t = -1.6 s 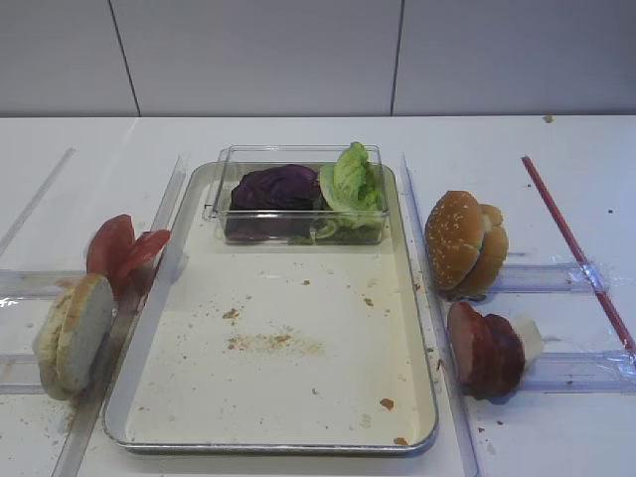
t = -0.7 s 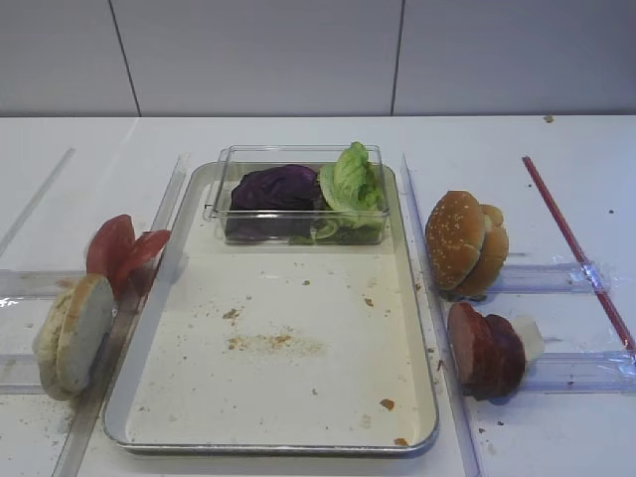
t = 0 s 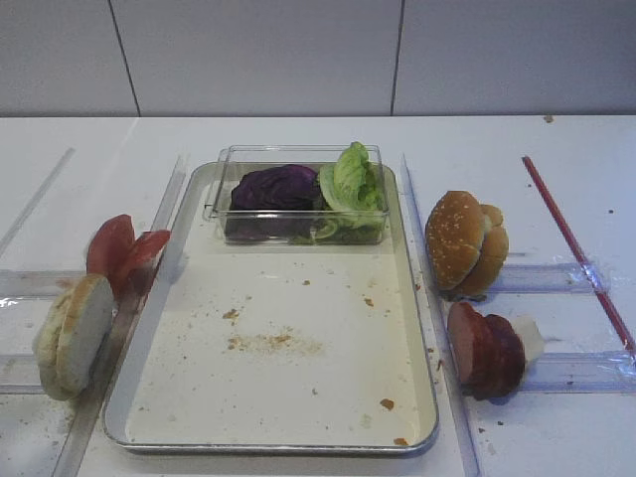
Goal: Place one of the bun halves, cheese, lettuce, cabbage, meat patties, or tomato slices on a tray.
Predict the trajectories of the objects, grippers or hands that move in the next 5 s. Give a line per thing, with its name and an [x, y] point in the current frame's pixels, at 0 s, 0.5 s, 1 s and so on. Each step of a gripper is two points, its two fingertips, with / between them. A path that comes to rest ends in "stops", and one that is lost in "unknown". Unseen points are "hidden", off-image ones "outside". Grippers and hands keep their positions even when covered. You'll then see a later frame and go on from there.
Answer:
pale round bun half: [84, 333] [84, 333] [84, 333] [84, 333] [84, 333] [89, 333] [91, 334] [88, 332] [102, 315] [123, 300] [177, 296]
robot's left gripper: outside outside outside [2, 280]/[58, 291] [55, 307]/[108, 318] [82, 304]/[130, 313] [87, 319]/[128, 326] [91, 319]/[101, 320] [89, 310]/[99, 311] [115, 270]/[125, 270] [171, 274]/[180, 273]

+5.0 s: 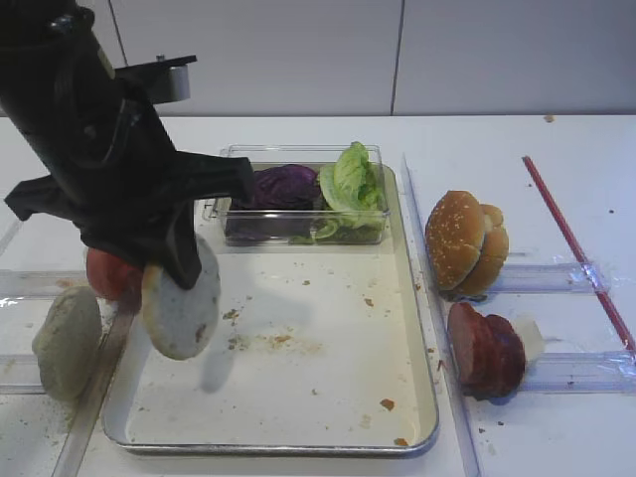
pale round bun half: [181, 296] [257, 300] [299, 309] [290, 327] [290, 337] [292, 336] [297, 335] [303, 340] [307, 344] stops
robot's left gripper: [176, 278]/[186, 277] [258, 290]/[265, 289] [290, 289]/[296, 286] [285, 311]/[290, 309] [285, 323]/[290, 320] [285, 322]/[291, 320] [289, 318]/[296, 315] [278, 324]/[308, 308] [249, 271]/[283, 259] [221, 228]/[258, 222] [81, 166]/[123, 166]

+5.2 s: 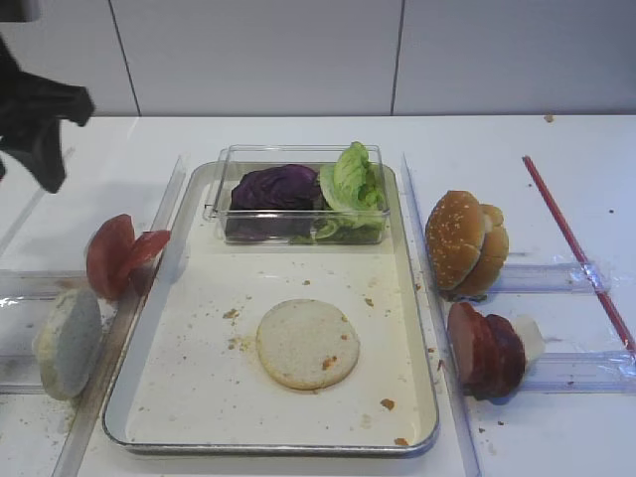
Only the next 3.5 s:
robot's left gripper: [5, 181]/[50, 181] outside outside outside stops

